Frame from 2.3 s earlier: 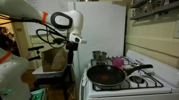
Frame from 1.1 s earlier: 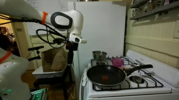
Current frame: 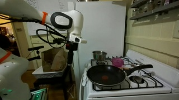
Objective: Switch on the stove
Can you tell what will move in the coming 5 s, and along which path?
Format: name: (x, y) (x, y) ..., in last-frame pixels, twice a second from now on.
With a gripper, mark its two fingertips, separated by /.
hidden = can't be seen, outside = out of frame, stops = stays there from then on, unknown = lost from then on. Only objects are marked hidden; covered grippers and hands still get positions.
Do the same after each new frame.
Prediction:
gripper: (69, 69)/(69, 64) (69, 67)/(69, 61) (72, 60)/(74, 56) (74, 59)/(76, 57) (76, 58)/(77, 56) (80, 59)/(80, 58) (81, 62)/(81, 62) (81, 62)/(81, 62) (82, 65)/(82, 65) (82, 67)/(82, 67) (83, 68)/(83, 68)

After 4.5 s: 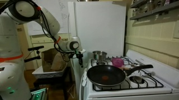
gripper: (82, 67)/(82, 67) (83, 68)/(83, 68) (84, 69)/(84, 69) (85, 69)/(85, 69) (85, 69)/(85, 69) (86, 69)/(86, 69) (86, 69)/(86, 69) (86, 69)/(86, 69) (75, 68)/(75, 68) (68, 61)/(68, 61) (60, 47)/(60, 48)

